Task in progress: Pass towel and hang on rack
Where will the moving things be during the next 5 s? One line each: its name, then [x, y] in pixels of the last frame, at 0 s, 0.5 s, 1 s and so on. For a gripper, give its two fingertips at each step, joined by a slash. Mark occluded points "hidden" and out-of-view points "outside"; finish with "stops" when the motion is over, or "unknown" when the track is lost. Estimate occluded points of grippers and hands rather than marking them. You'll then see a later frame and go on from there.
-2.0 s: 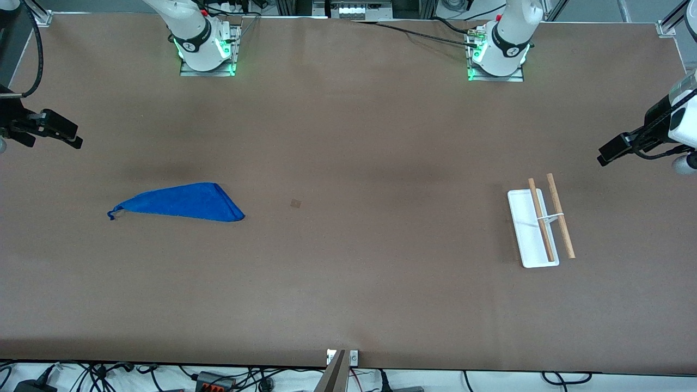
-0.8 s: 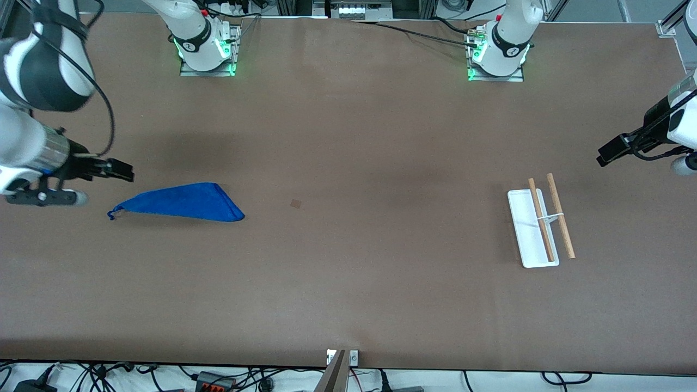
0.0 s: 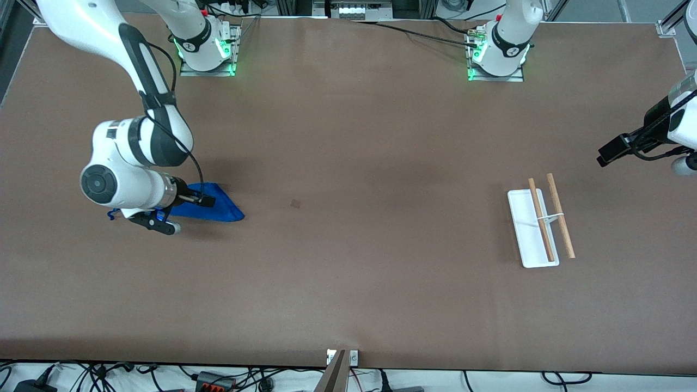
blue towel: [187, 203] [187, 203] [188, 203] [188, 203] [195, 203] [227, 206] [259, 209] [333, 193] [402, 178] [412, 175] [411, 173]
robot's left gripper: [601, 163]/[639, 151] [601, 163]/[640, 151] [601, 163]/[640, 151] [601, 163]/[640, 151] [603, 163]/[642, 151] [603, 164]/[642, 152] [599, 158]/[638, 146] [590, 163]/[629, 151] [549, 176]/[583, 167] [535, 181]/[556, 190] [498, 178]/[512, 206]
robot's right gripper: [182, 189]/[210, 199] [197, 184]/[223, 193] [197, 181]/[222, 192] [200, 184]/[218, 192] [208, 188]/[209, 189] [205, 189]/[206, 189] [240, 187]/[241, 187] [327, 168]/[328, 167] [406, 152]/[407, 151] [413, 149]/[415, 148] [414, 148]/[416, 147]

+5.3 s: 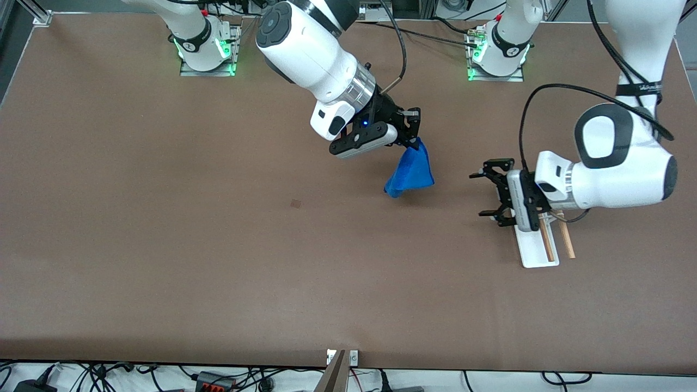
blue towel: [411, 172] [410, 172] [409, 172] [409, 172] [409, 172] [409, 172] [409, 187] [440, 203] [487, 214] [530, 225] [544, 228]
robot's left gripper: [472, 178]/[481, 212] [437, 179]/[437, 214] [415, 181]/[412, 214] [401, 171]/[397, 202] [396, 175]/[393, 192] [394, 183]/[394, 184] [398, 186]/[398, 187] [428, 193]/[428, 194] [473, 201]/[473, 202] [541, 202]/[542, 203] [580, 207]/[581, 208]
robot's right gripper: [414, 148]/[416, 147] [414, 148]/[416, 147] [414, 148]/[416, 147] [414, 148]/[416, 147] [414, 148]/[416, 148] [414, 148]/[416, 148] [407, 151]/[419, 147] [379, 164]/[415, 153] [309, 182]/[348, 178] [194, 204]/[234, 205] [109, 209]/[149, 216]

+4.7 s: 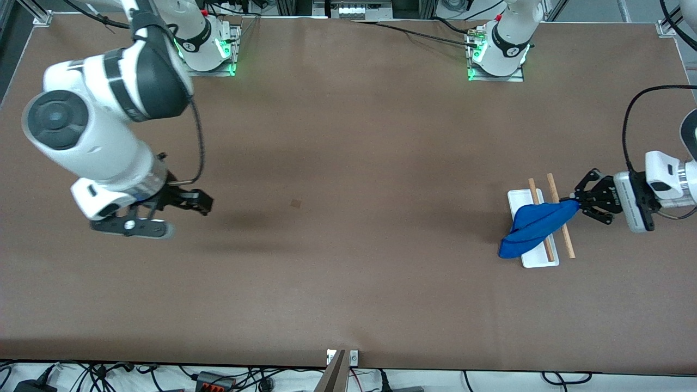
blue towel: [537, 226] [549, 229] [553, 226] [553, 226] [551, 227] stops
robot's left gripper: [560, 202]/[561, 203] [587, 211]/[587, 212] [593, 215]/[593, 216] [593, 216]/[593, 217] [589, 213]/[594, 223] [597, 206]/[611, 233] [623, 198]/[638, 226] [603, 191]/[625, 217] [593, 179]/[626, 203] [583, 168]/[624, 179] [580, 155]/[621, 158]
robot's right gripper: [161, 207]/[201, 212] [65, 202]/[107, 209] [18, 179]/[66, 182] [31, 164]/[76, 167] [36, 153]/[80, 155] stops

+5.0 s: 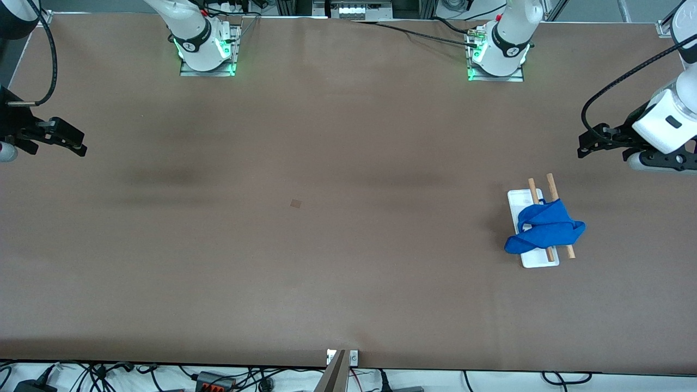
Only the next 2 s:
robot's left gripper: [580, 155]/[621, 158] [580, 154]/[621, 157] [579, 154]/[620, 156] [575, 150]/[615, 146] [579, 141]/[619, 136]

